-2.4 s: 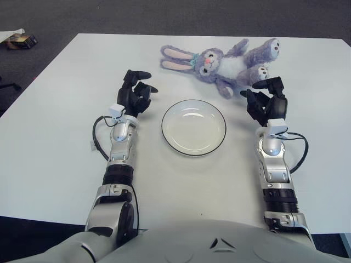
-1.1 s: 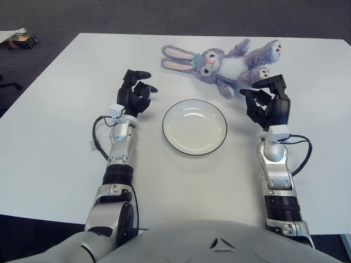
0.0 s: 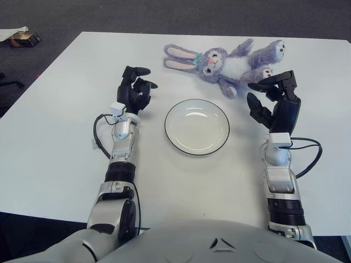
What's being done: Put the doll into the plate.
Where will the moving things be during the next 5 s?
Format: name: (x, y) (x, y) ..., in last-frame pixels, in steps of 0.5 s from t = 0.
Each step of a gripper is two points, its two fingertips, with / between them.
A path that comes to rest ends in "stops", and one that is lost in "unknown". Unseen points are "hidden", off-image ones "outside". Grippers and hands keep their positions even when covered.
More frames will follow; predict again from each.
purple plush rabbit doll: (228, 65) (225, 64) (223, 64) (222, 64) stops
left robot gripper: (157, 87)/(150, 72) (159, 81)/(155, 68) (163, 79)/(159, 62) (168, 81)/(163, 55) (173, 81)/(166, 47) (176, 77)/(168, 40) (178, 72)/(170, 36) (179, 69)/(171, 33) (180, 68)/(173, 32) (184, 67)/(178, 29) (185, 65)/(183, 26)
right robot gripper: (249, 93)/(258, 83) (253, 87)/(259, 76) (254, 81)/(260, 70) (251, 76)/(262, 64) (249, 72)/(263, 60) (248, 71)/(263, 58) (250, 65)/(264, 51) (247, 63)/(261, 48) (244, 64)/(256, 48) (239, 67)/(250, 51) (238, 67)/(249, 50)

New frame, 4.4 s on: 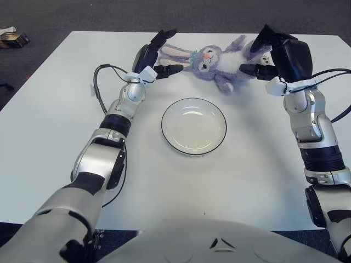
left robot gripper: (183, 67)/(177, 30) (185, 65)/(183, 25) (185, 67)/(183, 27) (186, 68)/(183, 28) (186, 68)/(184, 29) (187, 69)/(185, 30) (188, 71)/(186, 32) (190, 67)/(190, 27) (194, 62)/(195, 19) (201, 63)/(202, 20) (205, 65)/(208, 23)
right robot gripper: (240, 67)/(251, 51) (239, 68)/(250, 51) (234, 66)/(245, 46) (231, 67)/(242, 46) (228, 68)/(238, 47) (231, 70)/(238, 44) (238, 71)/(241, 38) (239, 71)/(242, 35) (238, 71)/(243, 33) (237, 70)/(244, 33) (238, 76)/(244, 40)

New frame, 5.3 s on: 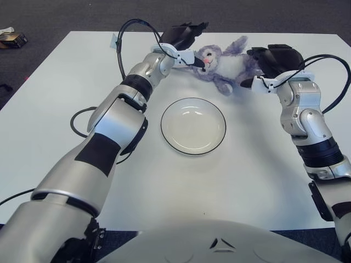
purple plush rabbit doll: (221, 64) (222, 64) (222, 65) (224, 64) (227, 64) (230, 64) (230, 65) (228, 66) (227, 67) stops
left robot gripper: (205, 66)/(208, 23) (204, 66)/(208, 23) (205, 66)/(208, 22) (205, 64)/(207, 20) (205, 62)/(206, 18) (204, 60)/(206, 16) (203, 59)/(205, 14) stops
right robot gripper: (240, 84)/(247, 52) (241, 89)/(248, 56) (243, 93)/(250, 61) (245, 96)/(253, 66) (247, 98)/(255, 71) (249, 96)/(258, 71) (250, 94)/(259, 72) (249, 93)/(258, 74) (248, 94)/(257, 76) (247, 95)/(256, 78) (246, 97)/(256, 79)

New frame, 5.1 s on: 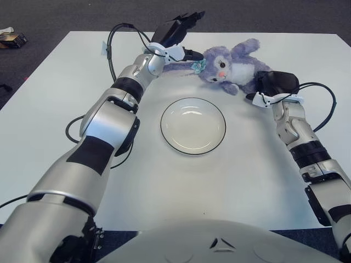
left robot gripper: (203, 57)/(205, 11) (203, 58)/(205, 12) (203, 58)/(204, 13) (201, 61)/(204, 16) (201, 64)/(206, 19) (200, 65)/(206, 21) (200, 66)/(206, 22) (199, 67)/(206, 24) (198, 68)/(205, 25) stops
right robot gripper: (246, 97)/(256, 79) (245, 97)/(255, 81) (242, 99)/(253, 87) (238, 101)/(251, 96) (236, 104)/(249, 99) (235, 105)/(249, 100) (239, 102)/(251, 93) (244, 97)/(255, 79) (246, 96)/(256, 67) (247, 95)/(257, 60) (247, 94)/(257, 55)

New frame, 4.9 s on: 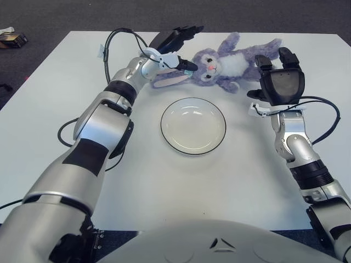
purple plush rabbit doll: (220, 66) (220, 66) (220, 66) (220, 66) (220, 66) (220, 66) (221, 66) (223, 66) (226, 67) stops
right robot gripper: (247, 94)/(257, 56) (247, 94)/(259, 51) (247, 92)/(259, 45) (246, 90)/(257, 42) (248, 87)/(257, 41) (250, 83)/(258, 40) (253, 81)/(260, 42) (255, 81)/(262, 47) (256, 81)/(265, 51) (256, 83)/(266, 55) (255, 86)/(266, 59)

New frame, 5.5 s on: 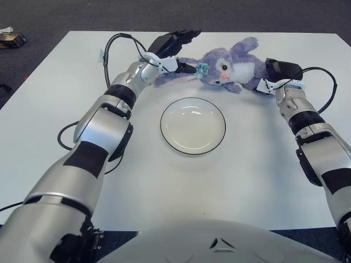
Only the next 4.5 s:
purple plush rabbit doll: (229, 69) (224, 74) (220, 78) (217, 78) (219, 78) (220, 79) (219, 79) (221, 78) (223, 77) (224, 76)
left robot gripper: (196, 71)/(201, 31) (196, 71)/(201, 30) (197, 75)/(203, 35) (200, 76)/(205, 38) (208, 76)/(208, 42) (214, 76)/(210, 47) (218, 74)/(214, 52) (219, 69)/(218, 48) (218, 69)/(216, 49) (219, 72)/(215, 50)
right robot gripper: (253, 89)/(267, 63) (251, 89)/(263, 61) (246, 90)/(258, 62) (243, 90)/(256, 62) (243, 88)/(256, 61) (245, 88)/(257, 62) (248, 89)/(257, 62) (249, 86)/(258, 60) (250, 86)/(260, 59) (251, 85)/(261, 58)

